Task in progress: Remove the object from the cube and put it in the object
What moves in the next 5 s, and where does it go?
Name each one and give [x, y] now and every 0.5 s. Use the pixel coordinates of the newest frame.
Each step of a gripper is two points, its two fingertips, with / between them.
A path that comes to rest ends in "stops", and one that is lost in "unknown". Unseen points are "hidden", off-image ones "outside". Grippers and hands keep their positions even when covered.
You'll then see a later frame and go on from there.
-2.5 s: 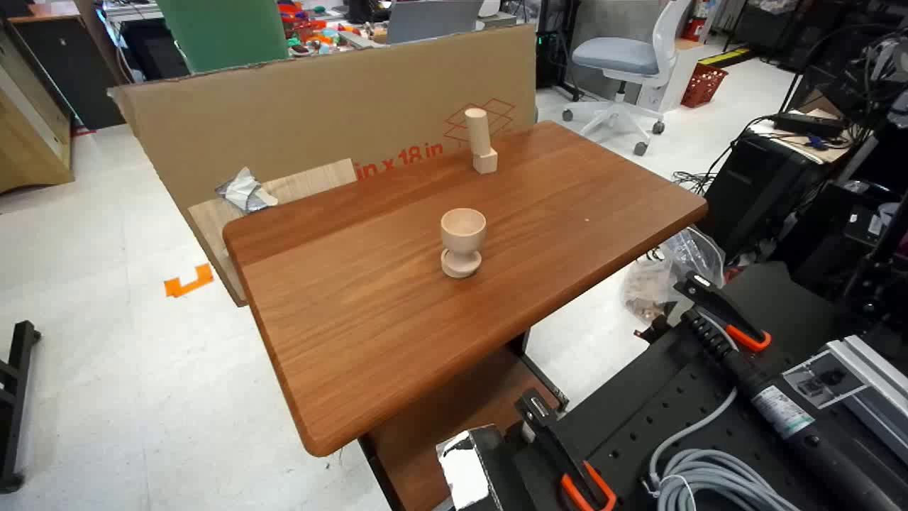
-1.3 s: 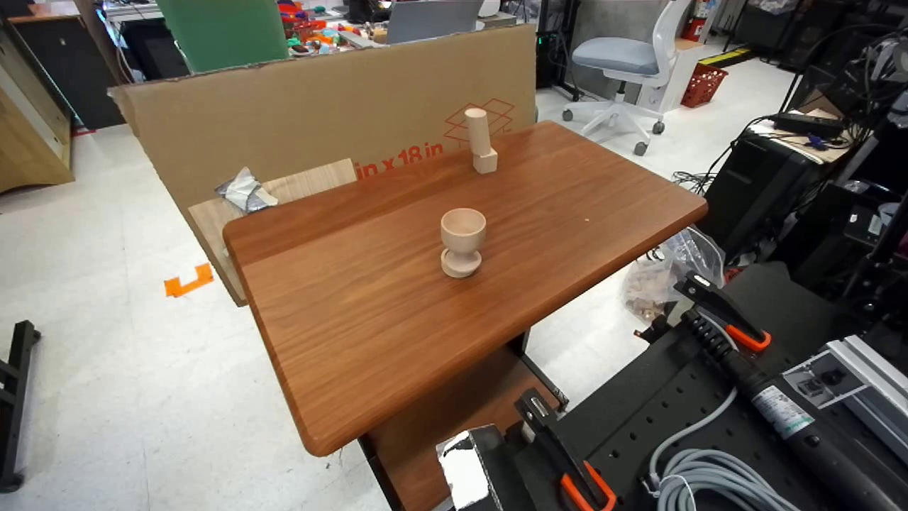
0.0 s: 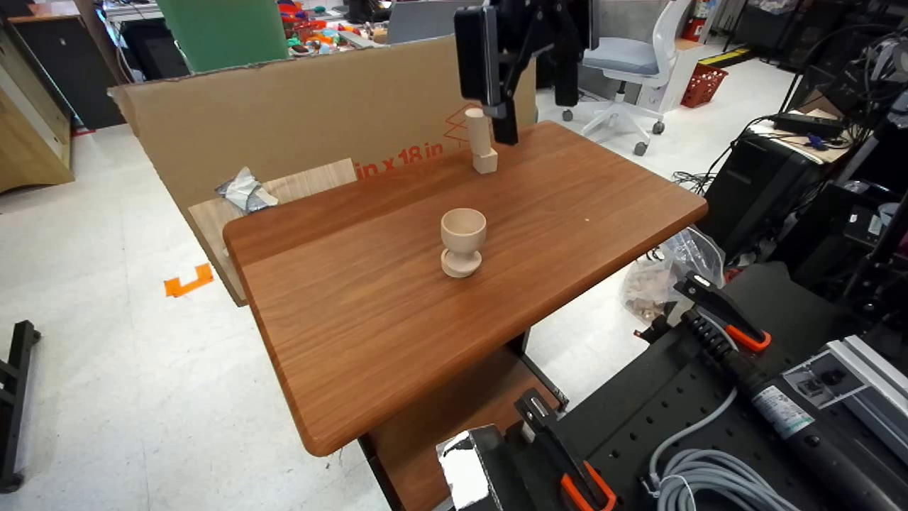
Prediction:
wooden cylinder: [478, 132] [478, 132] [478, 132] [478, 132] [478, 132] [478, 132] [477, 127] [474, 116] [495, 124] [500, 170] [515, 186]
gripper: [564, 102]/[510, 140] [530, 43]/[471, 63] [496, 56]/[438, 72] [510, 83]/[455, 101] [507, 98]/[454, 117] [501, 115]/[460, 131] [488, 120]/[468, 128] [483, 100]/[463, 108] [507, 107]/[487, 119] [510, 156]/[492, 175] [530, 173]/[513, 197]

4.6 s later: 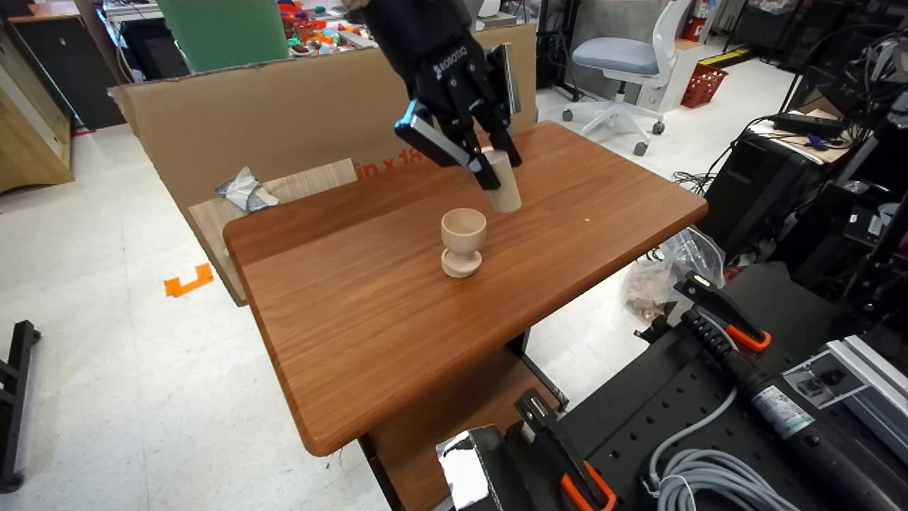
wooden cylinder: [501, 180] [517, 187] [507, 179] [485, 174] [468, 178] [463, 181] [468, 185] [473, 187] [472, 185] [468, 184] [462, 196]
gripper: [512, 166]/[495, 186] [532, 169]/[515, 192] [521, 161]/[502, 185] [500, 159]/[481, 182] [479, 162]/[460, 183] [475, 166]/[456, 187] [479, 171]/[461, 192] [483, 171]/[465, 193] [485, 170]/[467, 192] [479, 167]/[461, 189] [480, 164]/[458, 191]

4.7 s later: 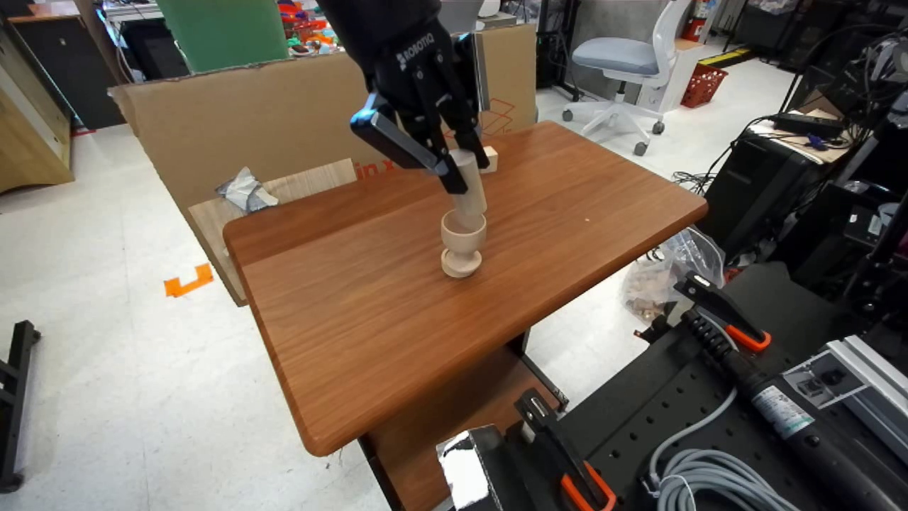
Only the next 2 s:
wooden cylinder: [467, 183] [457, 207] stops
gripper: [479, 167]/[461, 189] [484, 154]/[451, 196] [482, 141]/[433, 200] [456, 155]/[399, 209] [500, 99]/[436, 138]

